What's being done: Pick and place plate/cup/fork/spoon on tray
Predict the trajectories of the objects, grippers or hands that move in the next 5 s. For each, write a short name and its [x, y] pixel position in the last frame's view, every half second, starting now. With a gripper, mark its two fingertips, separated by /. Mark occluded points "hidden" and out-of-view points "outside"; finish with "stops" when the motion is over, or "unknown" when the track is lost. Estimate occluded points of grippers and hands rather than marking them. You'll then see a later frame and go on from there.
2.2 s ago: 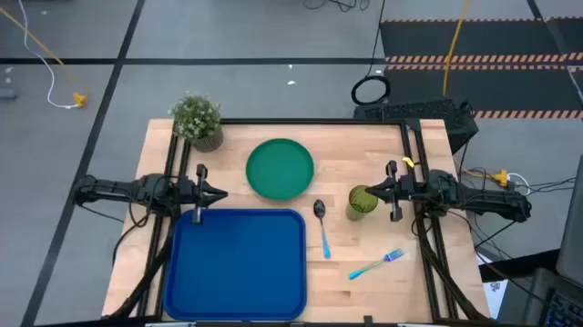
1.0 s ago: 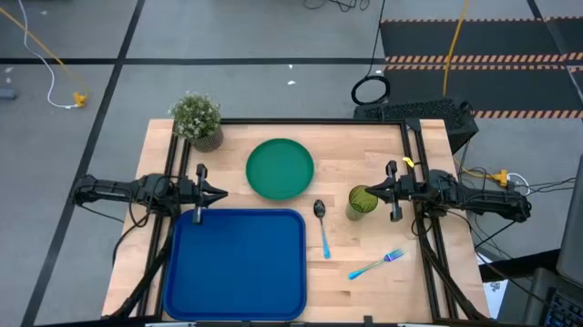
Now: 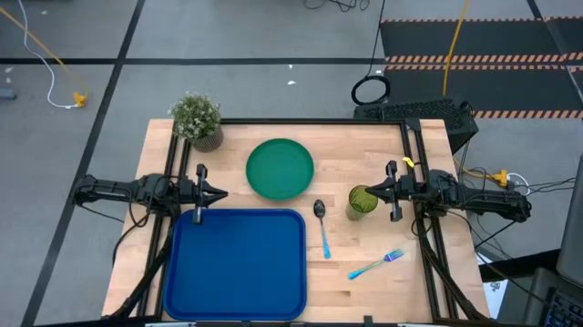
green translucent cup: [361, 203] [361, 203] [361, 203] [361, 203] [361, 203] [361, 203] [361, 203] [361, 202] [362, 201] [346, 194] [323, 199]
right gripper: [365, 189]/[365, 191] [370, 189]/[370, 191] [375, 190]/[375, 192] [374, 185]/[374, 187] [370, 189]/[371, 193] [370, 199]/[372, 205] [367, 203]/[372, 214] [366, 206]/[369, 214] [367, 206]/[369, 211] [356, 199]/[358, 203] [333, 206]/[335, 210]

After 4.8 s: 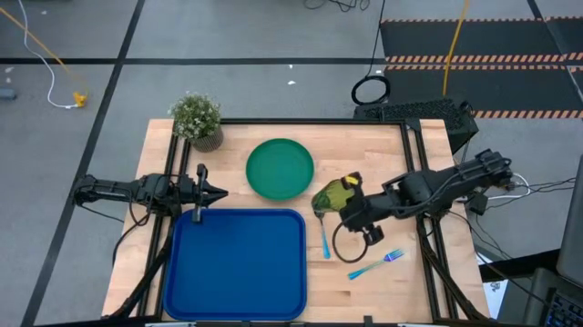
green translucent cup: [332, 197] [310, 202] [302, 216] [305, 222] [311, 231] [311, 237] [308, 243] [302, 247] [299, 249] [299, 251] [295, 253]
left gripper: [228, 193]/[228, 194] [228, 192]/[228, 194] [220, 199]/[220, 201] [249, 218]/[248, 221] [279, 222]/[283, 244] [287, 230]/[291, 257] [288, 237]/[293, 265] [290, 235]/[294, 263] [289, 239]/[293, 266] [289, 241]/[292, 266] [285, 239]/[288, 265]
right gripper: [342, 203]/[343, 208] [320, 210]/[322, 213] [311, 220]/[314, 224] [310, 226]/[313, 230] [317, 236]/[319, 240] [317, 244]/[319, 248] [314, 252]/[317, 256] [308, 257]/[310, 262] [306, 260]/[307, 265] [308, 254]/[305, 267] [317, 243]/[319, 262]

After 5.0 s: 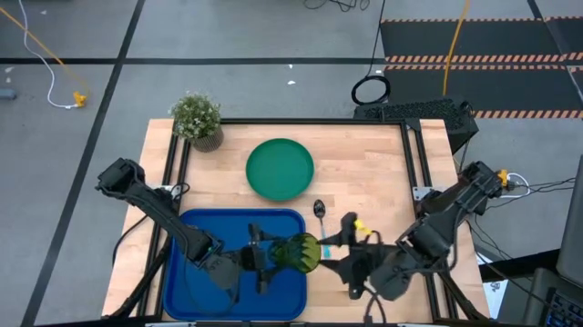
green translucent cup: [295, 253] [297, 255] [312, 240] [318, 239] [323, 238] [324, 237] [324, 237] [324, 237] [326, 236] [326, 239] [314, 232]
left gripper: [285, 239]/[288, 265] [291, 233]/[290, 263] [305, 221]/[302, 250] [312, 220]/[307, 250] [316, 220]/[312, 250] [317, 220]/[312, 250] [317, 220]/[312, 250] [317, 220]/[312, 250] [316, 216]/[313, 249] [295, 214]/[302, 247] [267, 213]/[278, 245]
right gripper: [317, 243]/[319, 262] [324, 236]/[324, 260] [325, 220]/[330, 252] [323, 218]/[329, 251] [323, 217]/[332, 249] [322, 218]/[330, 250] [320, 219]/[328, 251] [318, 220]/[326, 252] [318, 219]/[326, 252] [312, 222]/[324, 255] [307, 217]/[313, 249]

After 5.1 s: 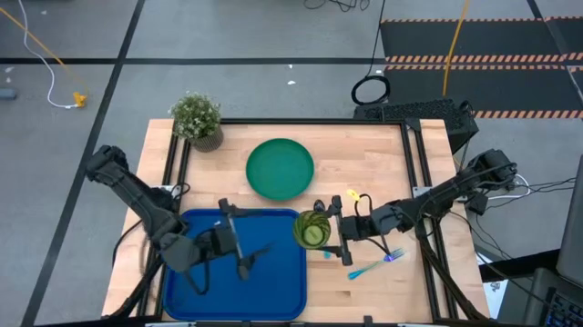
left gripper: [261, 213]/[273, 245] [284, 224]/[289, 257] [301, 233]/[299, 257] [302, 232]/[299, 245] [293, 229]/[291, 234] [259, 226]/[259, 230] [226, 223]/[227, 226] [200, 220]/[202, 224] [189, 219]/[191, 223] stops
right gripper: [306, 216]/[311, 248] [306, 216]/[311, 249] [306, 216]/[310, 249] [306, 214]/[309, 246] [309, 212]/[310, 241] [314, 211]/[316, 240] [319, 210]/[322, 238] stops

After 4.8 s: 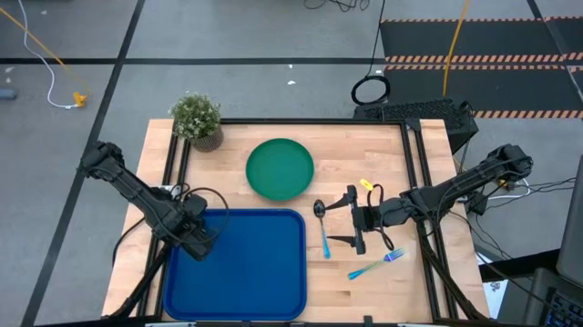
left gripper: [189, 222]/[191, 225] [187, 219]/[193, 229] [193, 213]/[198, 224] [198, 207]/[204, 219] [214, 194]/[220, 208] [238, 182]/[244, 196] [265, 177]/[269, 192] [278, 181]/[278, 197] [281, 187]/[280, 203] [284, 191]/[281, 206] [285, 193]/[283, 203]
right gripper: [322, 210]/[326, 237] [322, 210]/[326, 237] [324, 210]/[328, 238] [325, 211]/[329, 239] [333, 217]/[340, 245] [339, 222]/[347, 250] stops

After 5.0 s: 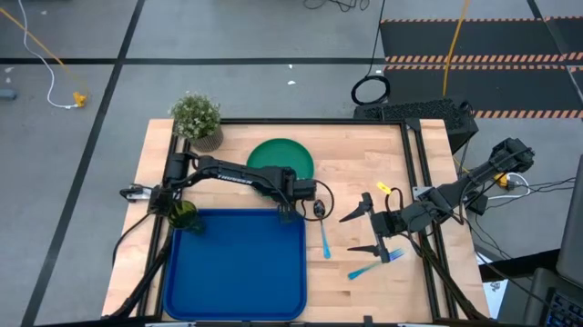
green round plate: [280, 169] [280, 169] [277, 171] [274, 186] [271, 220] [268, 253] [262, 259] [251, 257] [236, 251] stops
left gripper: [285, 193]/[283, 203] [285, 196]/[284, 200] [281, 198]/[280, 202] [273, 212]/[273, 216] [262, 245]/[262, 249] [251, 279]/[252, 282] [244, 287]/[246, 290] [241, 287]/[243, 290] [233, 283]/[235, 285] [231, 278]/[235, 286] [239, 276]/[245, 288]
right gripper: [340, 222]/[347, 250] [340, 222]/[347, 250] [340, 222]/[347, 250] [340, 223]/[348, 251] [342, 227]/[350, 254] [343, 231]/[351, 256] [346, 236]/[352, 261] stops

